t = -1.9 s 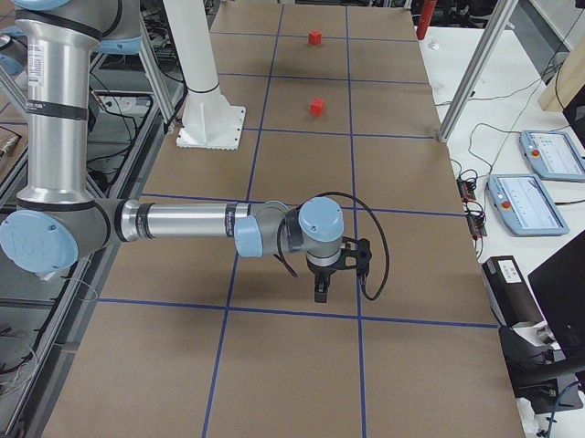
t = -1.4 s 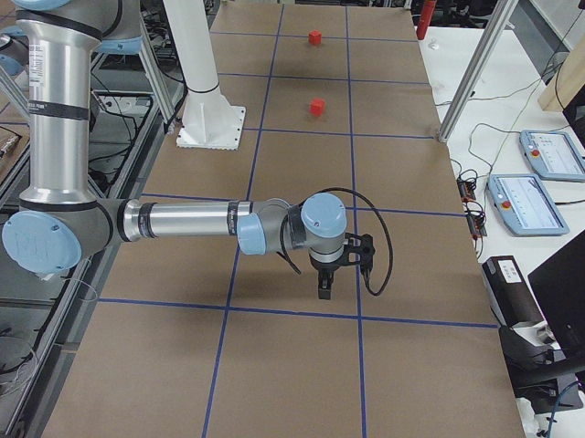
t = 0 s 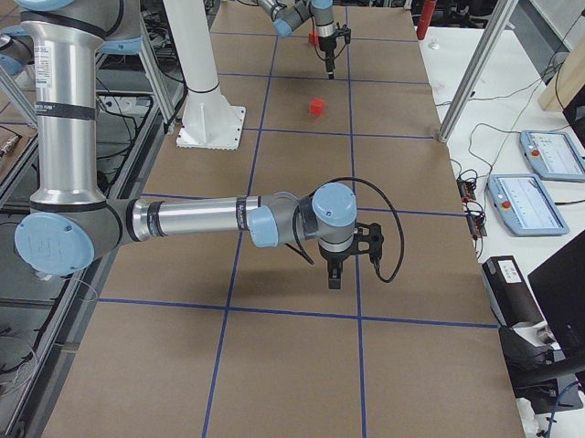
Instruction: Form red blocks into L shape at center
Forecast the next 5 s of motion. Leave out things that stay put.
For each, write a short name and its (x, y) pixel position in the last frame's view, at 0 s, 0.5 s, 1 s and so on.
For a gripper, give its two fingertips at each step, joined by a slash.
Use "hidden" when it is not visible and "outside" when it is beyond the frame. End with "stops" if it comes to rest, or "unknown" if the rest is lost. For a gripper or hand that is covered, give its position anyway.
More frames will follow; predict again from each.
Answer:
red block: (316, 107) (316, 107) (316, 107) (319, 107) (323, 108) (327, 108) (331, 112) (334, 119) (335, 124) (333, 126) (331, 128)
robot's left gripper: (331, 70)/(330, 79) (321, 89)/(317, 99) (320, 95)/(316, 106) (316, 99)/(312, 110) (316, 102)/(313, 110) (321, 102)/(319, 108) (332, 111)/(331, 118) (334, 117)/(334, 125) (332, 120)/(331, 128) stops

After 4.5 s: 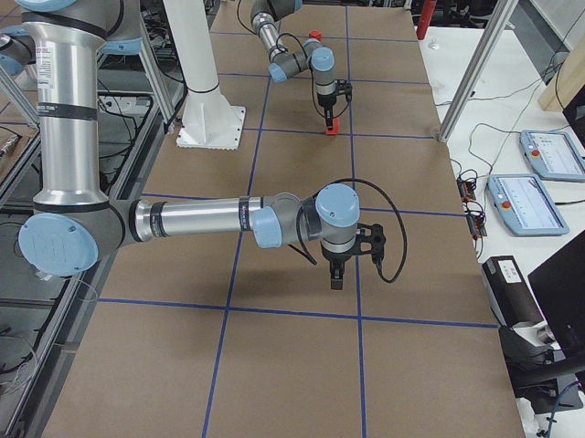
red block: hidden hidden (314, 224) (314, 224) (314, 224) (314, 224) (314, 224) (316, 211) (319, 194) (319, 158) (317, 132)
robot's left gripper: (329, 122)/(330, 129) (329, 118)/(329, 131) (343, 98)/(343, 110) (352, 67)/(351, 78) (353, 59)/(352, 70) (353, 60)/(352, 70) (352, 60)/(351, 71) (352, 60)/(350, 71) (350, 57)/(348, 68) (347, 51)/(346, 61) (346, 45)/(345, 56)
robot's right gripper: (338, 251)/(337, 282) (337, 251)/(337, 282) (337, 238)/(341, 267) (337, 206)/(340, 230) (326, 202)/(329, 223) (316, 206)/(319, 226) (312, 212)/(315, 232) (312, 217)/(313, 229) (315, 193)/(317, 205) (322, 147)/(325, 157) (309, 118)/(312, 127)

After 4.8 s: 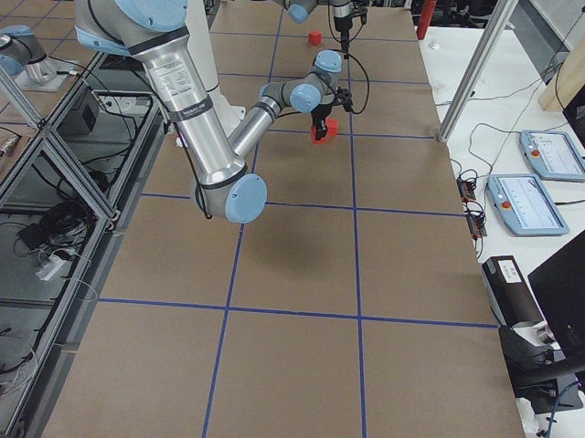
red block: (318, 134) (316, 129) (314, 123) (315, 122) (317, 124) (320, 126) stops
robot's right gripper: (314, 129)/(318, 139) (307, 109)/(309, 118) (310, 113)/(310, 121) (313, 119)/(312, 127) (316, 120)/(315, 128) stops

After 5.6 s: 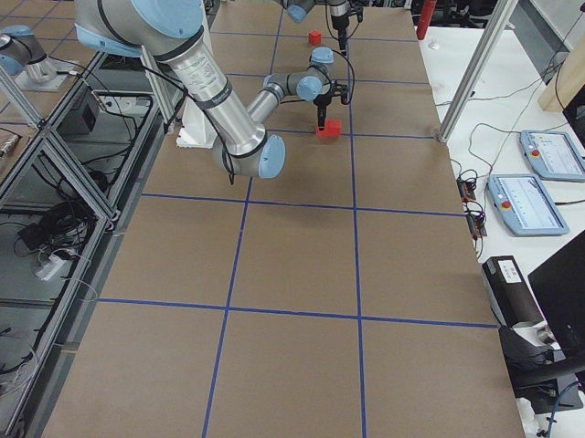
robot's left gripper: (343, 45)/(343, 55) (339, 38)/(337, 49) (326, 26)/(323, 35) (318, 18)/(313, 28) (316, 14)/(313, 24) (312, 14)/(317, 22) (315, 17)/(323, 23) (316, 20)/(324, 26) (314, 26)/(322, 33) (311, 32)/(319, 39) (310, 33)/(317, 40)
robot's right gripper: (322, 117)/(321, 129) (337, 110)/(336, 125) (357, 131)/(358, 148) (361, 148)/(365, 166) stops

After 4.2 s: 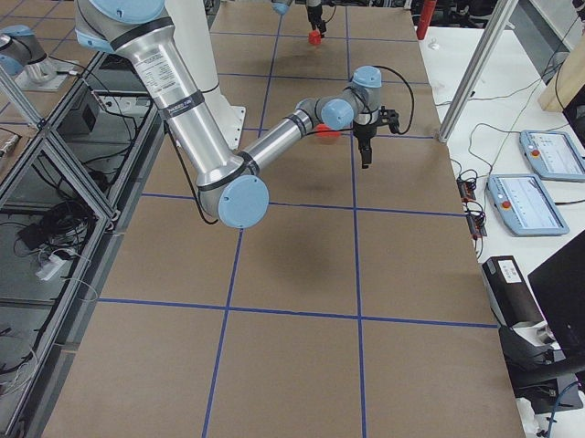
red block: (314, 37) (314, 37) (314, 37) (314, 37) (319, 37) (324, 36) (330, 42) (336, 54) (343, 66) hidden hidden
robot's left gripper: (313, 29)/(320, 36) (310, 33)/(318, 40) (309, 32)/(317, 40) (310, 33)/(316, 40) (312, 36)/(317, 40) (317, 34)/(322, 38) (332, 38)/(338, 42) (346, 43)/(354, 47) (343, 62)/(353, 65) (328, 91)/(338, 94) (329, 103)/(339, 105)

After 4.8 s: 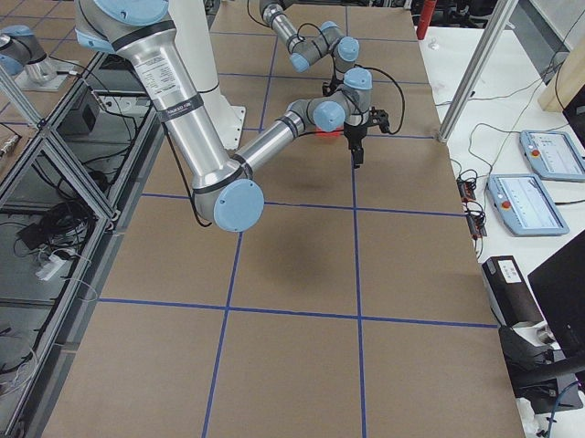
robot's left gripper: (328, 101)/(338, 104) (330, 103)/(341, 106) (334, 109)/(345, 110) (336, 114)/(347, 115) (332, 116)/(343, 118) (329, 118)/(340, 119) stops

